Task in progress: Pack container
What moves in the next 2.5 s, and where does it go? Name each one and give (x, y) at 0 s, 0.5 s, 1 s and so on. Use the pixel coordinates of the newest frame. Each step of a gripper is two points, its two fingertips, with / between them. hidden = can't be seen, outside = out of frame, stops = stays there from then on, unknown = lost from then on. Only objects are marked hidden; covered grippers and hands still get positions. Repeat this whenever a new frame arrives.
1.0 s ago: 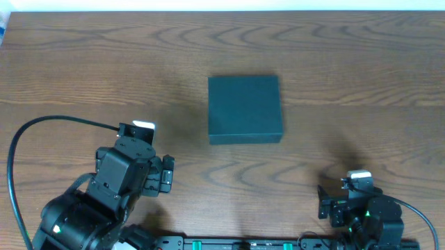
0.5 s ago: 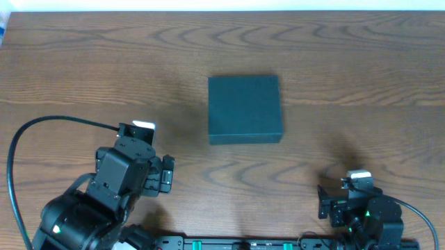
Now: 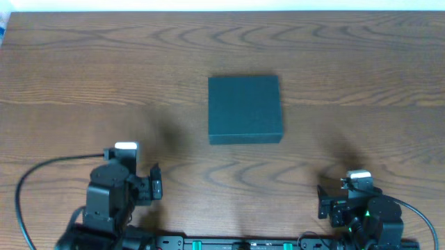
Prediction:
left gripper: (156, 165)/(104, 165) (160, 178)/(109, 179) (162, 182)/(110, 184) stops

